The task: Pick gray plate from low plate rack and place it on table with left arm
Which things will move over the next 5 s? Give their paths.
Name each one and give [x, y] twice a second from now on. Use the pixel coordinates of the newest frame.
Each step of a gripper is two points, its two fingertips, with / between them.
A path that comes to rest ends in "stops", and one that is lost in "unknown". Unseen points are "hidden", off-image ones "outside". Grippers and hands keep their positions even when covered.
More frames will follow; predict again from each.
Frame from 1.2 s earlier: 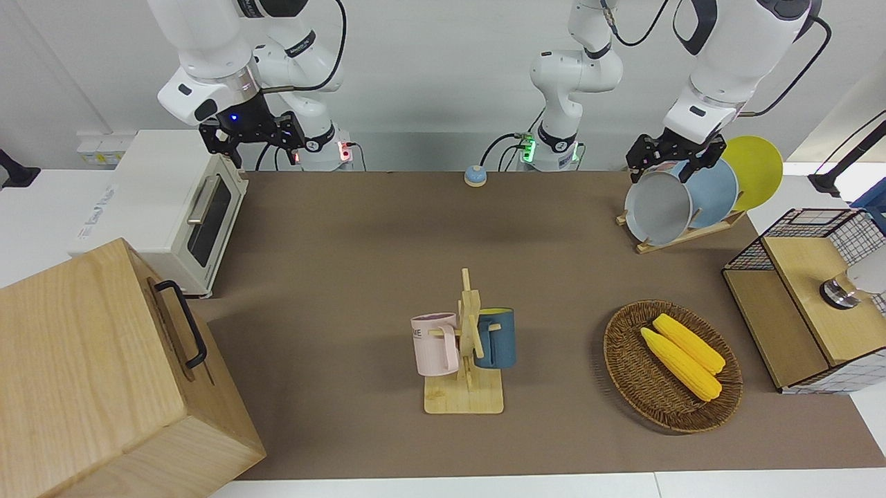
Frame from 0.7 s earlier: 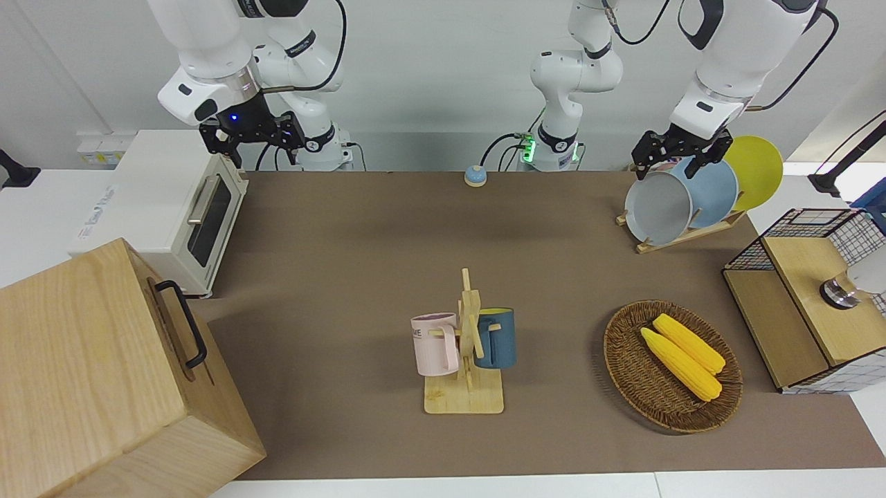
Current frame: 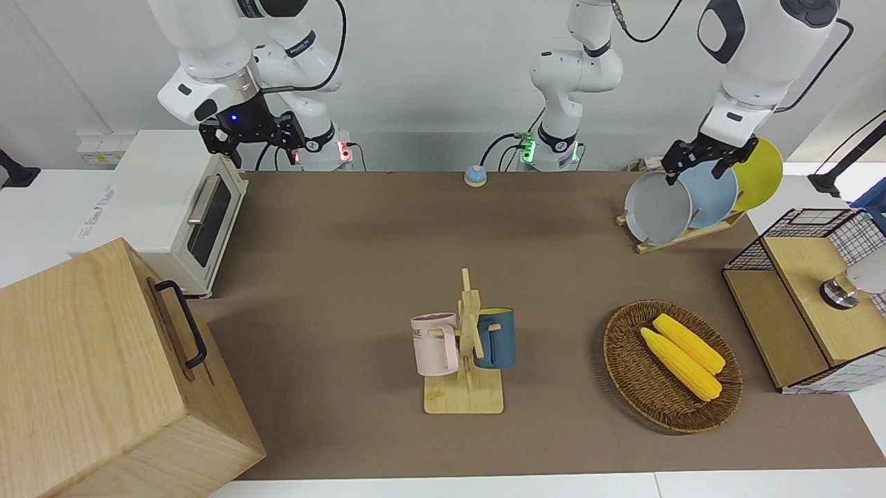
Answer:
gray plate: [658, 209] [658, 209] [658, 209] [658, 209] [662, 205] [669, 197] [677, 190] [679, 173] [679, 150] [632, 161] [594, 182]
right gripper: [670, 183]/[716, 177] [684, 179]/[725, 171] [676, 185]/[702, 182] [665, 192]/[676, 195] [665, 191]/[669, 196] [673, 183]/[678, 188] [682, 175]/[686, 180] [686, 158]/[690, 163] [688, 135]/[691, 140] [642, 148]/[645, 154] [605, 170]/[608, 176]

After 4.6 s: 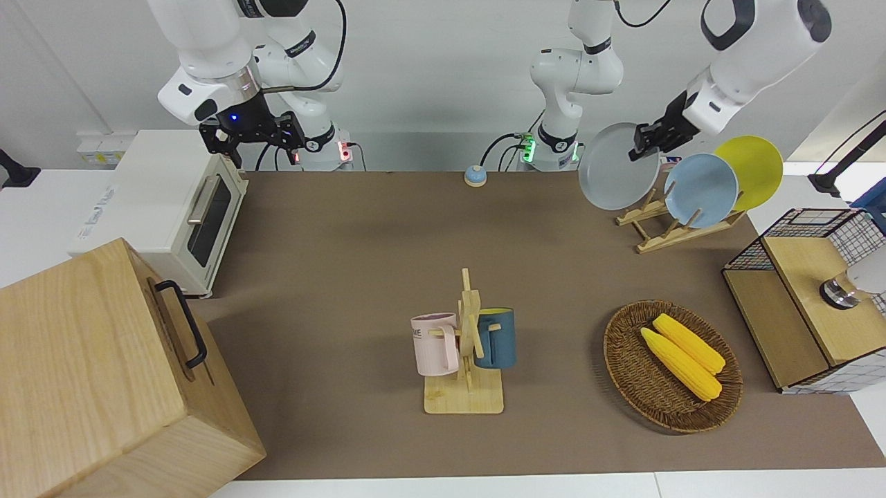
gray plate: [619, 166] [588, 185] [568, 200] [550, 215] [540, 224] [539, 226] [544, 236] stops
right gripper: [630, 154]/[633, 159] [599, 174]/[602, 180] [579, 189]/[581, 195] [560, 204]/[561, 209] [550, 213]/[552, 218] [549, 214]/[550, 221] [559, 210]/[562, 220] [587, 207]/[608, 212] [622, 195]/[665, 192] [633, 181]/[680, 178] [631, 178]/[678, 176]

